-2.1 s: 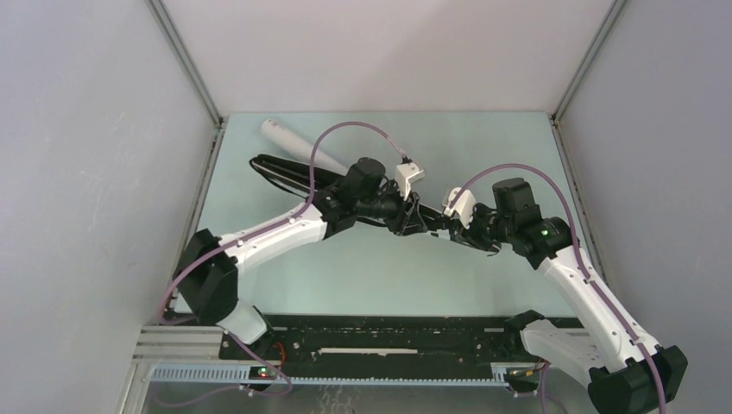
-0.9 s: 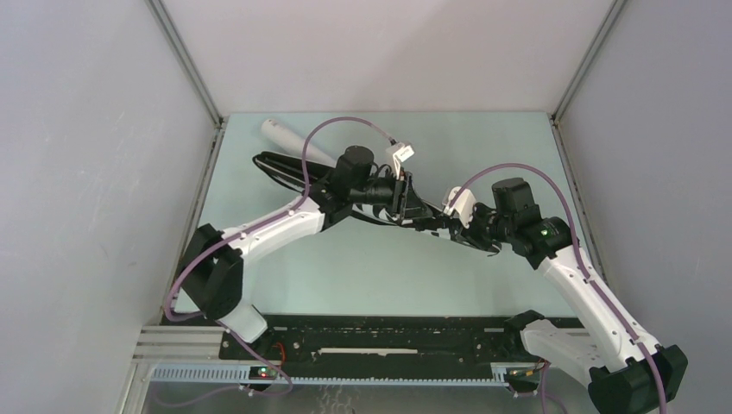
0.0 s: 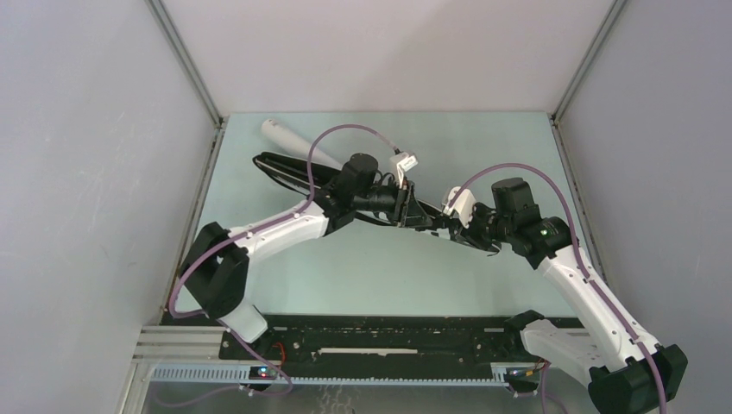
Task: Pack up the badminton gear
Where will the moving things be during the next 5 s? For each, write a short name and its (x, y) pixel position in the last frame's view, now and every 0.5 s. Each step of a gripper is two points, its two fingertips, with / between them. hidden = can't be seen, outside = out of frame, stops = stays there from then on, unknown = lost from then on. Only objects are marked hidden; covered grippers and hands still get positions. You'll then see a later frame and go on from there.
black racket bag: (376, 204) (378, 202) (380, 201) (380, 201) (381, 200) (382, 200) (386, 197) stops
white shuttlecock tube: (316, 154) (317, 153) (318, 152) (319, 151) (319, 150) (319, 149) (321, 147) stops
robot's left gripper: (429, 219)/(432, 222) (434, 221)/(438, 224) (439, 220)/(442, 221) (445, 219)/(445, 219) (437, 212)/(437, 212) (431, 213)/(431, 213) (424, 212)/(424, 212) (425, 227)/(426, 229) (426, 215)/(428, 217) (433, 212)/(435, 213) (444, 225)/(447, 227)

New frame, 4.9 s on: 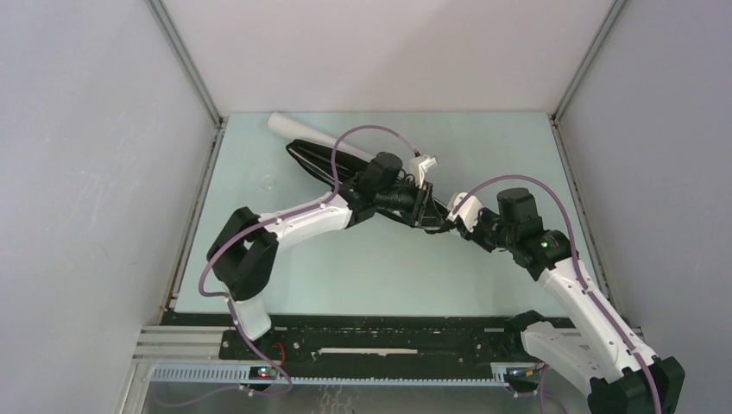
robot's left gripper: (443, 223)/(445, 225) (443, 225)/(448, 229) (436, 225)/(446, 232) (437, 221)/(447, 229) (443, 209)/(452, 216) (449, 210)/(457, 215) (451, 211)/(457, 217) (452, 211)/(457, 222) (456, 210)/(458, 215) (458, 213)/(458, 213) (450, 213)/(450, 213)

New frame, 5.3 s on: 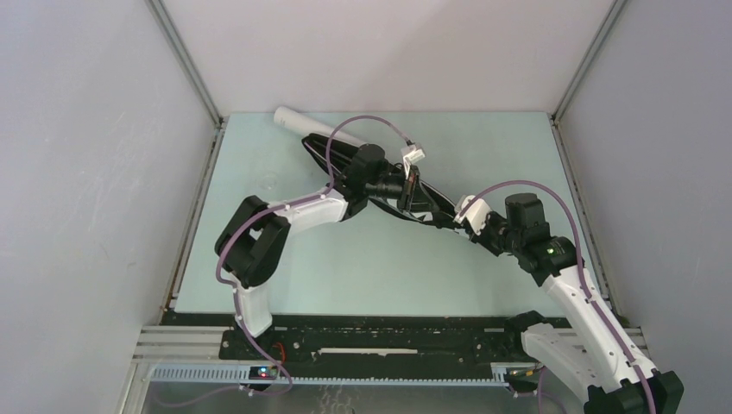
robot's left gripper: (440, 209)/(440, 209) (449, 212)/(451, 217) (452, 208)/(455, 215) (457, 209)/(461, 218) (464, 210)/(467, 215) (468, 215)/(468, 216) (466, 215)/(466, 215) (461, 217)/(461, 217) (459, 217)/(459, 217) (453, 215)/(453, 215) (446, 214)/(446, 214)

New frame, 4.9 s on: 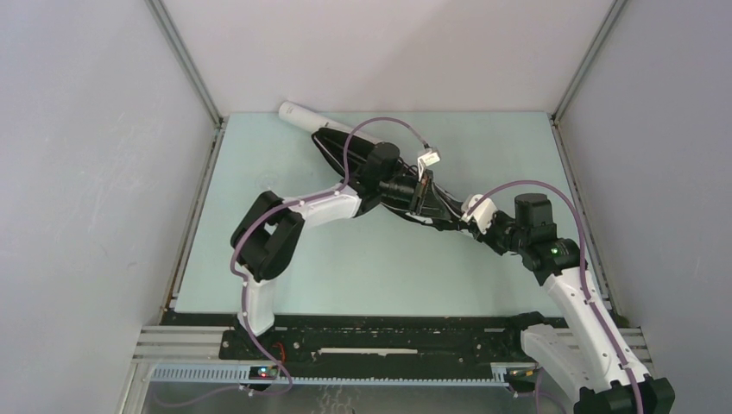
black racket bag: (405, 194) (407, 193) (407, 195) (403, 198) (399, 201) (397, 205) (428, 188) (427, 176) (383, 183) (350, 178) (336, 180)
white shuttlecock tube: (334, 130) (334, 130) (334, 130) (333, 132) (333, 134) (333, 134) (340, 120) (344, 113) stops
robot's left gripper: (448, 215)/(448, 215) (426, 202)/(426, 202) (397, 190)/(397, 190) (362, 175)/(362, 175) (321, 164)/(321, 164) (294, 169)/(294, 169) (251, 181)/(251, 181) (251, 181)/(253, 181) (252, 181)/(254, 181) (250, 173)/(252, 173) (244, 170)/(246, 170)
robot's right gripper: (481, 234)/(483, 230) (485, 233)/(488, 230) (492, 234)/(495, 231) (497, 235)/(500, 231) (501, 233)/(503, 229) (506, 231)/(508, 227) (519, 231)/(522, 227) (508, 228)/(511, 224) (470, 227)/(471, 222) (435, 203)/(436, 198) (398, 211)/(398, 207)

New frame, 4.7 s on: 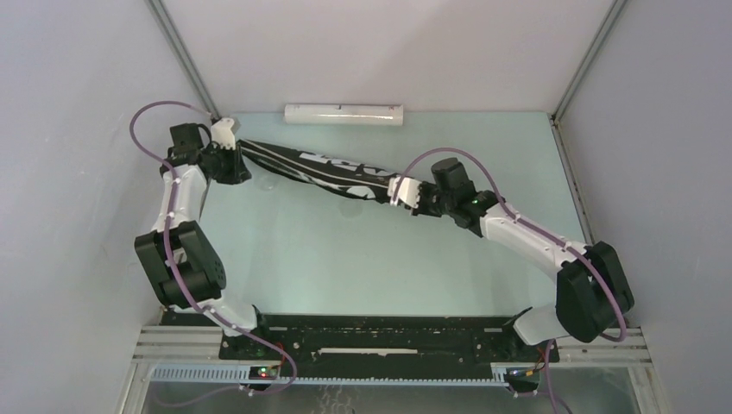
black racket bag: (334, 175) (338, 185) (341, 193) (341, 193) (340, 193) (347, 185) (355, 176) (357, 171) stops
robot's left gripper: (249, 175)/(251, 175) (239, 165)/(243, 165) (245, 173)/(251, 174) (249, 186)/(256, 187) (257, 210)/(265, 218) (265, 192)/(271, 201) (284, 158)/(291, 166) (279, 167)/(288, 176) (245, 163)/(260, 170) (235, 158)/(269, 166) (235, 165)/(271, 174)
robot's right gripper: (416, 202)/(417, 197) (393, 211)/(393, 206) (397, 236)/(396, 217) (395, 243)/(396, 214) (388, 255)/(393, 226) (392, 238)/(403, 214) (403, 216)/(420, 196) (406, 227)/(421, 205) (415, 219)/(431, 195) (474, 178)/(503, 165) (483, 188)/(511, 176)

